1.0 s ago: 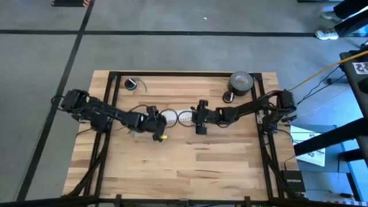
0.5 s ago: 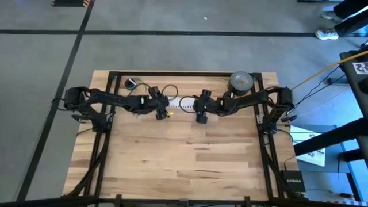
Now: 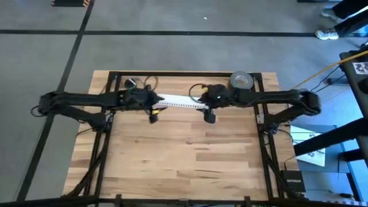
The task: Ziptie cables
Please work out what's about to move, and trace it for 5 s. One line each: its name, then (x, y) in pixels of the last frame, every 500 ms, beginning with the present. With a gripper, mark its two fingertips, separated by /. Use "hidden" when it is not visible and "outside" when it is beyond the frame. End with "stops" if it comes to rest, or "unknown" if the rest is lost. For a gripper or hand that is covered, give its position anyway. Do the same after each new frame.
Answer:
left gripper: (165, 99)/(168, 108) (149, 110)/(148, 112) (149, 113)/(148, 115) (147, 113)/(147, 115) (145, 114)/(145, 116) (144, 113)/(144, 115) stops
right gripper: (197, 100)/(195, 109) (207, 109)/(207, 111) (213, 106)/(213, 108) (221, 109)/(221, 110) (227, 110)/(227, 111) stops

